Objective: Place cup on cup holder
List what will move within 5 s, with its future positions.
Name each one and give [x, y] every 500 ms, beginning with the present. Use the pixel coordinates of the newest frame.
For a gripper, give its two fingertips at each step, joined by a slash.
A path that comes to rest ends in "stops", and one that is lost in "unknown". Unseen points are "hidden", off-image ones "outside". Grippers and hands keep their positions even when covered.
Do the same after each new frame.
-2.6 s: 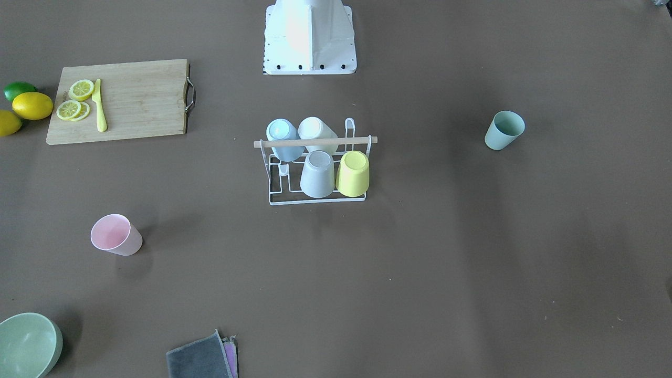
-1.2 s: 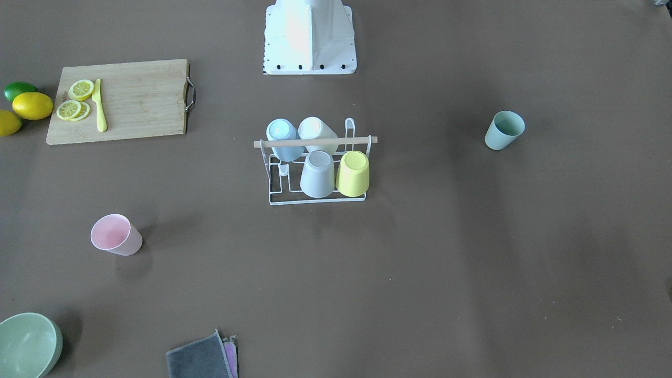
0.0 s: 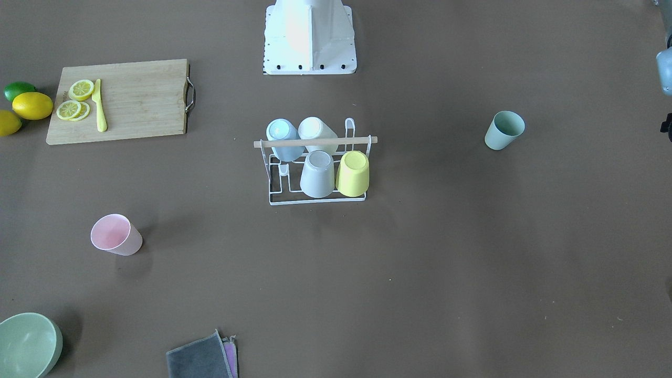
robot's left gripper: outside/[664, 129] outside/[663, 116] outside/[636, 127] [663, 173]/[619, 168] [629, 193]/[588, 187] [564, 195]/[528, 188] [542, 186]/[508, 181] [532, 174]/[497, 170] [522, 164]/[487, 159] [532, 153]/[497, 148] [533, 145]/[498, 139]
robot's right gripper: outside outside outside [15, 209]/outside [53, 242]/[4, 251] [72, 276]/[21, 288] [76, 287]/[25, 299] [102, 278]/[53, 289] [105, 267]/[57, 279] [118, 263]/[72, 273] [141, 253]/[98, 264]

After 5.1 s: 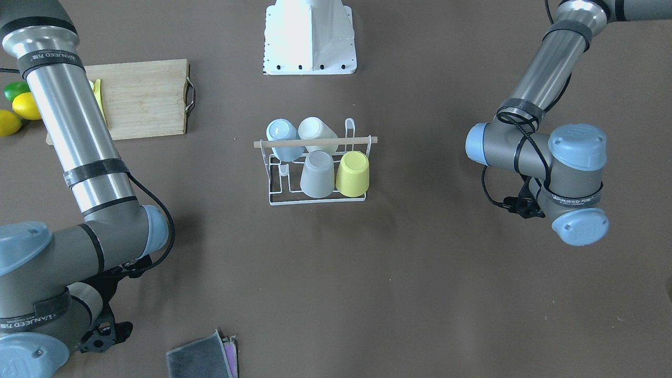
robot's left gripper: [533, 143]/[499, 137] [527, 137]/[494, 129] [522, 130]/[489, 120] [530, 130]/[496, 119] [527, 134]/[494, 123] [524, 137]/[491, 126] [522, 137]/[489, 126] [517, 136]/[485, 125] [521, 136]/[489, 124] [520, 135]/[490, 124] [516, 133]/[492, 125]
robot's right gripper: [142, 251]/[100, 262] [136, 246]/[94, 260] [140, 243]/[99, 257] [144, 240]/[104, 255] [147, 238]/[108, 252] [149, 235]/[110, 249] [147, 231]/[108, 246] [147, 228]/[108, 244] [146, 229]/[110, 244] [139, 229]/[109, 241] [132, 236]/[99, 249]

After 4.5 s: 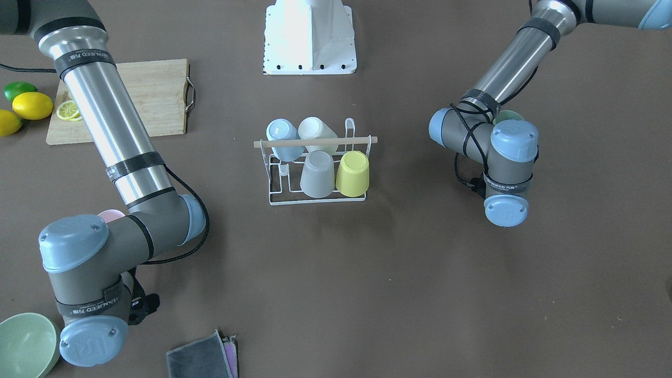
green cup: [504, 130] [507, 131] [511, 139] [516, 162] [509, 177] [502, 172] [499, 157] [495, 141] [446, 121] [402, 103] [380, 92]
pink cup: [117, 234] hidden hidden [47, 256] [59, 264] [67, 269] [70, 271] [72, 272] [79, 263] [83, 249] [81, 234]
robot's left gripper: [520, 135]/[490, 124] [515, 133]/[492, 125] [528, 139]/[503, 129] [539, 161]/[514, 149] [523, 187]/[497, 172] [518, 178]/[492, 160] [523, 175]/[491, 156] [520, 155]/[484, 137] [453, 128]/[422, 110] [408, 108]/[381, 92] [393, 97]/[366, 84]
robot's right gripper: [139, 229]/[108, 242] [131, 237]/[97, 250] [94, 260]/[51, 269] [83, 264]/[38, 268] [88, 270]/[47, 273] [99, 282]/[62, 285] [99, 282]/[67, 286] [95, 276]/[66, 285] [105, 261]/[79, 276] [110, 243]/[89, 264] [101, 227]/[85, 249]

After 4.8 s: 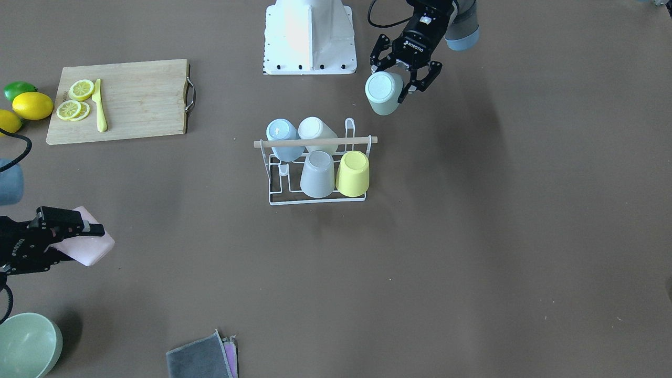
green cup: [383, 92] [373, 91] [367, 94] [364, 103] [361, 111] [357, 117] [353, 122] [353, 134] stops
pink cup: [83, 237] [76, 229] [70, 214] [66, 200] [65, 194] [65, 199] [65, 203] [66, 205] [81, 231] [110, 261] [148, 275]
robot's left gripper: [397, 100]/[371, 86] [387, 95]/[360, 84] [383, 98]/[354, 88] [378, 106]/[349, 96] [376, 116]/[347, 107] [375, 122]/[346, 113] [367, 128]/[339, 119] [372, 128]/[336, 115] [377, 123]/[337, 109] [407, 108]/[363, 91] [460, 146]/[411, 132]
robot's right gripper: [105, 232]/[88, 254] [96, 223]/[81, 245] [89, 209]/[79, 231] [84, 192]/[79, 215] [80, 180]/[78, 206] [80, 186]/[79, 214] [83, 191]/[80, 221] [83, 190]/[81, 219] [98, 219]/[88, 248] [135, 248]/[115, 277] [176, 268]/[151, 298]

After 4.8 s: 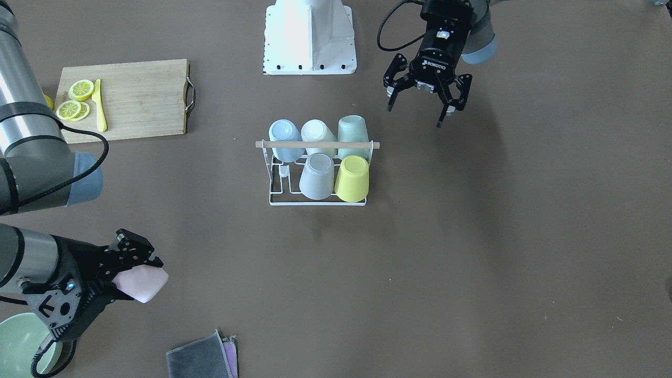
pink cup: [138, 279] [167, 267] [193, 245] [209, 212] [221, 200] [233, 188] [247, 186] [262, 189] [280, 176] [288, 165] [285, 159]
robot's left gripper: [437, 124]/[391, 109] [505, 186]/[454, 171] [609, 217]/[556, 206] outside/[666, 192] outside outside outside outside outside stops
robot's right gripper: [161, 264]/[136, 293] [202, 262]/[178, 292] [214, 234]/[193, 264] [230, 196]/[215, 226] [243, 181]/[233, 214] [253, 171]/[245, 208] [265, 168]/[256, 205] [278, 174]/[266, 211] [299, 165]/[288, 201] [307, 146]/[300, 180] [301, 140]/[295, 174]

